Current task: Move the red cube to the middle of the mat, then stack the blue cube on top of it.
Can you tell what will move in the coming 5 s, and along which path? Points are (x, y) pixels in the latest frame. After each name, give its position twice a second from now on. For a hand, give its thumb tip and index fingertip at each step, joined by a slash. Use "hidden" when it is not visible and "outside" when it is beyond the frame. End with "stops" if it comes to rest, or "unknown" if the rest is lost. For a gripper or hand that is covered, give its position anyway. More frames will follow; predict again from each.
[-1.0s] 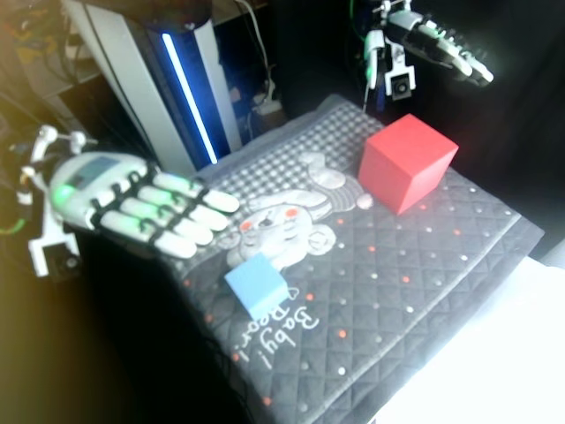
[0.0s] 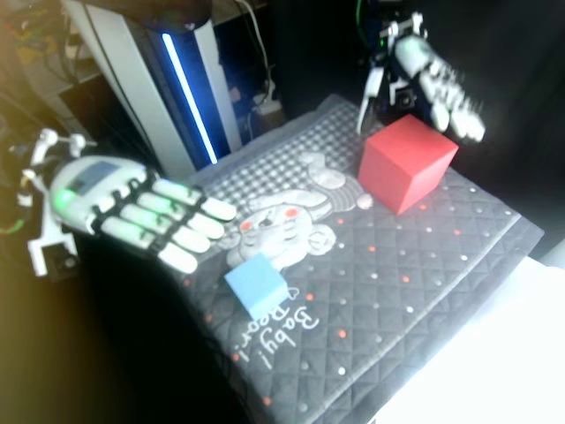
red cube: (407, 163) (401, 166) (386, 159) (359, 151) (319, 193) (312, 197) (312, 197) (312, 197) (312, 197) (312, 197) (315, 200)
light blue cube: (257, 286) (257, 286) (257, 286) (257, 286) (257, 286) (257, 286) (257, 286) (257, 286) (257, 284) hidden (289, 163)
left robot hand: (182, 212)/(235, 214) (180, 213)/(232, 218) (179, 213)/(230, 221) (180, 213)/(232, 220) (180, 214)/(230, 223) (187, 214)/(230, 223) (194, 221)/(237, 233) (240, 248)/(289, 279) (243, 266)/(292, 296) (250, 231)/(297, 247) (268, 163)/(318, 161)
right robot hand: (359, 132)/(441, 129) (358, 150)/(432, 171) (345, 140)/(410, 171) (313, 123)/(371, 148) (282, 156)/(313, 215) (267, 148)/(315, 198) (333, 111)/(433, 121) (345, 100)/(474, 109) (349, 97)/(484, 105) (355, 98)/(486, 105) (359, 99)/(488, 106)

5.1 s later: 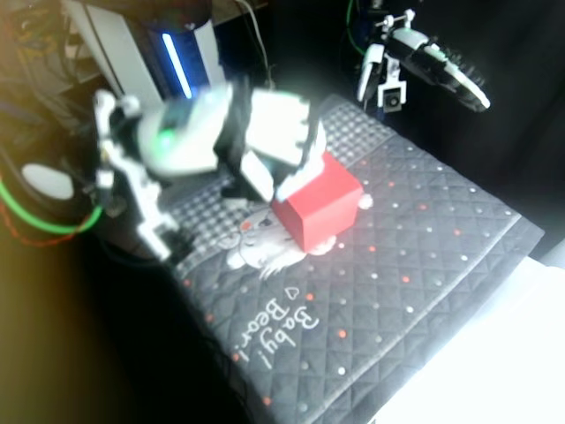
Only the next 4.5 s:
light blue cube: (289, 163) (295, 154) (309, 147) (313, 149) (312, 159) (311, 163) (311, 166) (312, 170) stops
left robot hand: (272, 148)/(322, 144) (278, 144)/(328, 133) (289, 137)/(350, 130) (291, 135)/(362, 132) (288, 140)/(359, 138) (286, 142)/(357, 141) (282, 141)/(355, 143) (275, 137)/(354, 142) (257, 123)/(347, 133) (249, 125)/(339, 125)
right robot hand: (360, 100)/(488, 106) (364, 100)/(490, 107) (366, 102)/(490, 109) (369, 102)/(491, 108) (371, 102)/(492, 106) stops

